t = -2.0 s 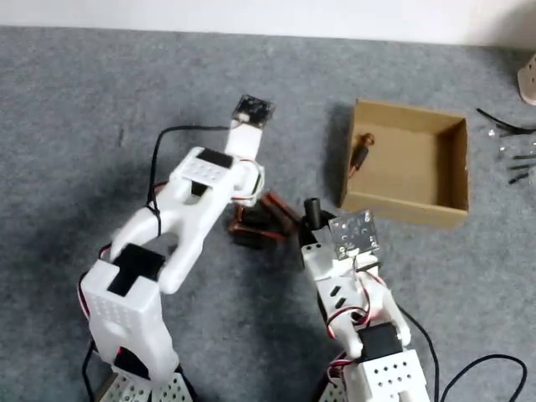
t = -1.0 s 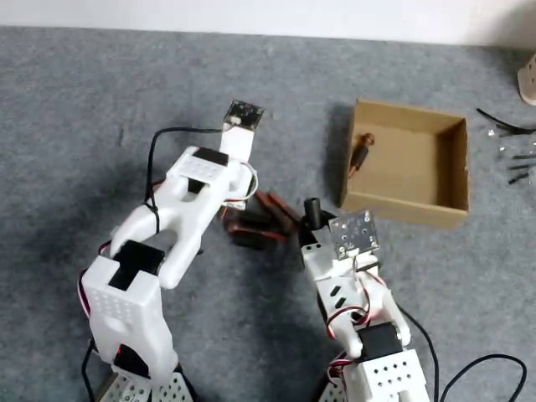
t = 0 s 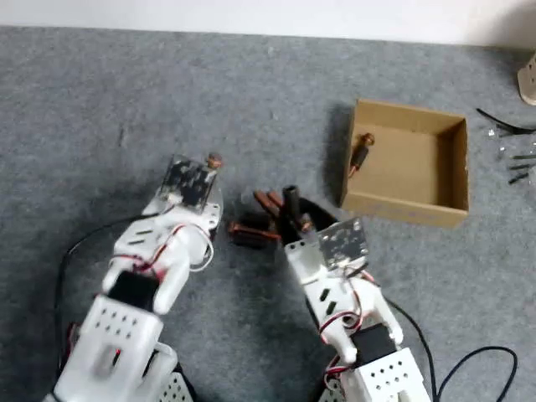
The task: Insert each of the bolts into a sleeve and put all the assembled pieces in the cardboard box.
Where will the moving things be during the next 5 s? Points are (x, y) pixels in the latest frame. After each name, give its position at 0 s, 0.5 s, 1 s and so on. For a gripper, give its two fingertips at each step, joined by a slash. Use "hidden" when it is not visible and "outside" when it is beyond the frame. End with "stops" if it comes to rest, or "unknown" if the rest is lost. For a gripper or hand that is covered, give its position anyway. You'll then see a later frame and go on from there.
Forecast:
copper bolt: (214, 183) (187, 172) (218, 174) (225, 174) (229, 180) (229, 182) (230, 181) (226, 183) (210, 180) (195, 178) (184, 176)
black sleeve: (292, 203) (279, 209) (262, 220) (260, 219) (260, 219) (260, 220) (260, 220) (257, 222) (266, 236) (285, 255) hidden
left gripper: (209, 178)/(219, 181) (178, 160)/(193, 162) (209, 173)/(221, 170) (217, 173)/(231, 171) (221, 177)/(234, 177) (222, 178)/(234, 179) (222, 178)/(234, 177) (219, 180)/(230, 179) (203, 177)/(215, 175) (188, 175)/(199, 172) (178, 173)/(188, 169)
right gripper: (283, 207)/(300, 200) (271, 212)/(286, 203) (255, 224)/(270, 215) (252, 224)/(268, 214) (252, 224)/(268, 214) (252, 225)/(268, 215) (251, 226)/(268, 216) (250, 228)/(266, 217) (258, 242)/(274, 230) (295, 265)/(310, 256) (326, 275)/(340, 267)

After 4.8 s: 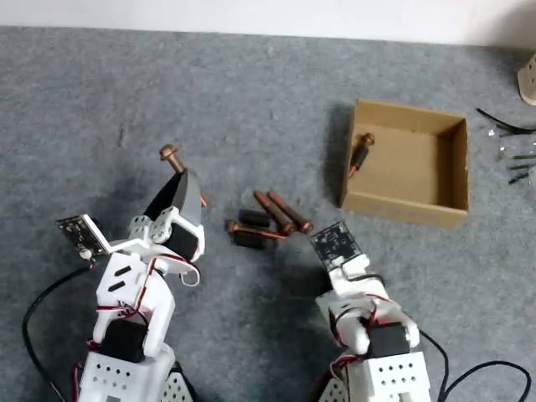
copper bolt: (184, 175) (184, 176) (184, 177) (185, 179) (185, 180) (185, 180) (198, 181) (215, 181) (232, 185) (248, 193) (258, 200)
left gripper: (178, 173)/(188, 169) (178, 173)/(188, 170) (178, 173)/(188, 170) (178, 175)/(189, 172) (178, 177)/(189, 173) (178, 177)/(189, 173) (191, 177)/(202, 175) (207, 178)/(219, 177) (223, 182)/(235, 182) (240, 192)/(252, 193) (250, 198)/(262, 200)
right gripper: (324, 273)/(338, 265) (330, 277)/(344, 270) (331, 279)/(346, 272) (330, 280)/(350, 271) (333, 280)/(349, 272) (334, 278)/(348, 271) (311, 265)/(326, 257) (282, 250)/(298, 240) (265, 241)/(281, 230) stops

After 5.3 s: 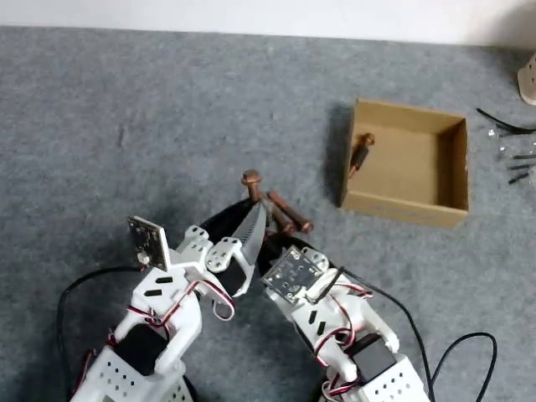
copper bolt: (258, 202) (255, 207) (235, 216) (216, 224) (208, 228) (207, 228) (207, 229) (205, 229) (201, 220) (213, 201) (243, 199)
black sleeve: (271, 245) (272, 246) (280, 240) (287, 234) (291, 232) (293, 231) (296, 230) (297, 227) (295, 224) (287, 230) (284, 237)
left gripper: (250, 199)/(262, 201) (248, 205)/(260, 208) (228, 213)/(239, 213) (207, 221)/(218, 219) (198, 223)/(211, 220) (195, 222)/(213, 217) (193, 220)/(214, 214) (196, 217)/(207, 214) (191, 207)/(203, 202) (199, 187)/(214, 181) (225, 184)/(243, 179)
right gripper: (262, 249)/(277, 237) (264, 250)/(279, 239) (271, 244)/(287, 233) (278, 238)/(294, 228) (283, 235)/(299, 225) (285, 234)/(301, 224) (287, 234)/(303, 224) (288, 230)/(305, 221) (286, 227)/(303, 218) (278, 232)/(294, 222) (274, 238)/(290, 227)

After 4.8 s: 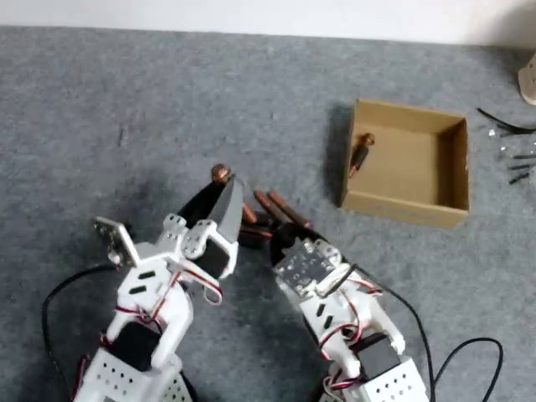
copper bolt: (234, 194) (255, 205) (255, 205) (251, 205) (252, 204) (253, 205) (254, 209) (224, 204) (185, 196) (184, 195) (185, 199)
black sleeve: (284, 236) (283, 237) (282, 239) (279, 240) (274, 247) (269, 253) (270, 252) (279, 243) (291, 232) stops
left gripper: (217, 179)/(234, 174) (238, 191)/(256, 186) (238, 192)/(256, 187) (240, 186)/(254, 183) (242, 184)/(255, 182) (242, 184)/(255, 182) (245, 189)/(258, 187) (214, 186)/(227, 182) (175, 180)/(188, 174) (174, 181)/(185, 178) (171, 187)/(191, 182)
right gripper: (275, 238)/(291, 227) (274, 239)/(290, 228) (273, 240)/(289, 229) (270, 242)/(286, 231) (265, 250)/(281, 238) (261, 255)/(276, 243) (263, 254)/(277, 242) (272, 246)/(287, 235) (283, 236)/(298, 225) stops

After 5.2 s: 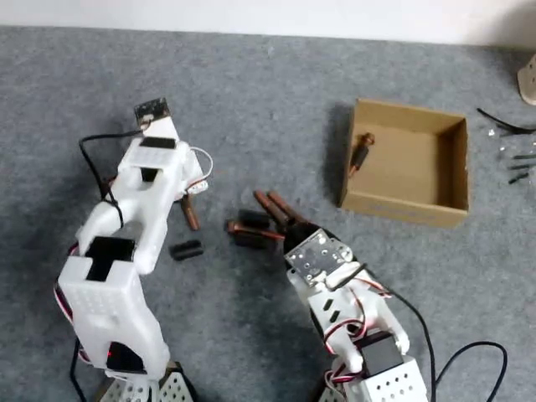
copper bolt: (185, 202) (185, 203) (195, 205) (221, 195) (250, 181) (267, 183) (270, 186) (267, 189) (270, 191) (285, 198) (275, 197)
left gripper: (170, 190)/(193, 184) (175, 191)/(186, 188) (185, 191)/(197, 187) (209, 181)/(222, 176) (234, 168)/(248, 162) (250, 170)/(264, 163) (253, 173)/(268, 165) (249, 176)/(264, 169) (253, 178)/(267, 171) (268, 185)/(283, 179) (257, 183)/(272, 177)

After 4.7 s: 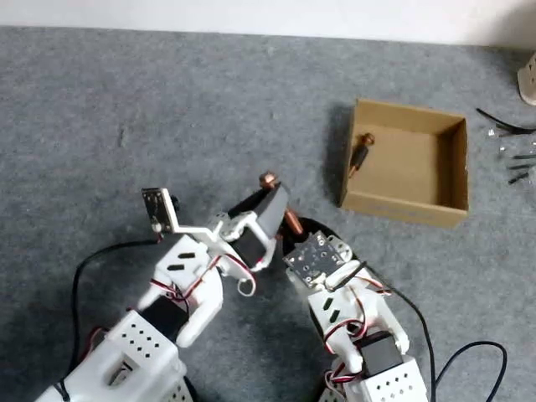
copper bolt: (282, 202) (271, 193) (267, 192) (264, 193) (264, 195) (263, 197) (272, 213) (278, 222) (258, 207) (217, 184) (217, 184)
black sleeve: (292, 231) (293, 230) (293, 230) (292, 231) (290, 232) (288, 233) (288, 234) (291, 232) (296, 227) (298, 222) (298, 222)
left gripper: (265, 188)/(281, 183) (252, 180)/(266, 173) (249, 179)/(263, 172) (247, 180)/(261, 173) (247, 183)/(261, 176) (247, 186)/(262, 179) (257, 204)/(275, 198) (260, 217)/(286, 212) (236, 205)/(265, 197) (200, 180)/(218, 166) (201, 178)/(223, 161)

